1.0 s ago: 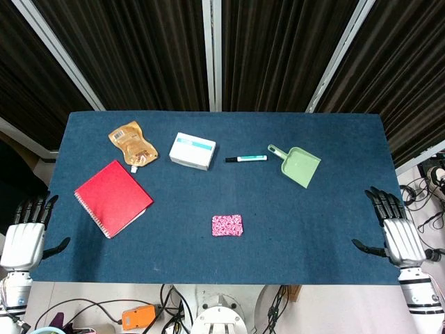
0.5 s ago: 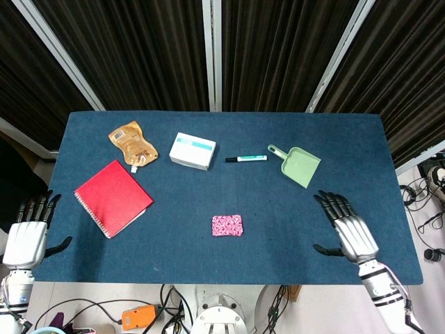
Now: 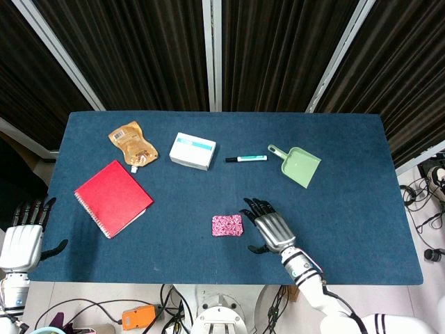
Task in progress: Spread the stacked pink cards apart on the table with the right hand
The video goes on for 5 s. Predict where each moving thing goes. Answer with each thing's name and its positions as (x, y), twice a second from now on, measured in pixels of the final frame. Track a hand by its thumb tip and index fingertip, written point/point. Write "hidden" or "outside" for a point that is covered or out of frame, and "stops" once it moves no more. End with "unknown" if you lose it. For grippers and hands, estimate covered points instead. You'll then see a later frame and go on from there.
pink patterned card: (227, 225) (227, 225) (227, 225) (225, 225) (229, 221) (266, 196) (271, 196) stops
right robot hand: (248, 247)/(240, 211) (229, 239)/(222, 211) (228, 236)/(222, 211) (227, 236)/(221, 212) (231, 232)/(225, 207) (268, 208)/(264, 182) (272, 207)/(269, 183) (271, 208)/(266, 180) (241, 237)/(233, 211) (233, 237)/(225, 212) (231, 237)/(224, 211)

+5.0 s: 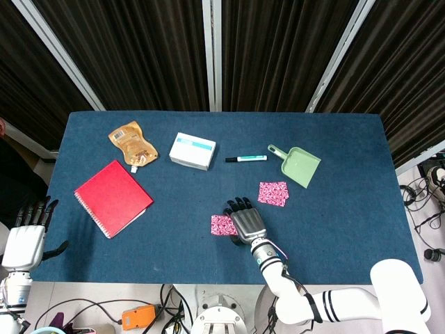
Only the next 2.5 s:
pink patterned card: (226, 225) (226, 225) (226, 225) (231, 221) (267, 227) (283, 233)
left robot hand: (67, 241)/(58, 200) (67, 241)/(57, 200) (67, 241)/(56, 200) (68, 241)/(58, 199) (73, 239)/(65, 197) (76, 239)/(68, 197)
right robot hand: (231, 237)/(224, 211) (229, 237)/(222, 212) (229, 235)/(222, 211) (236, 232)/(229, 207) (271, 239)/(264, 214) (289, 247)/(280, 218)

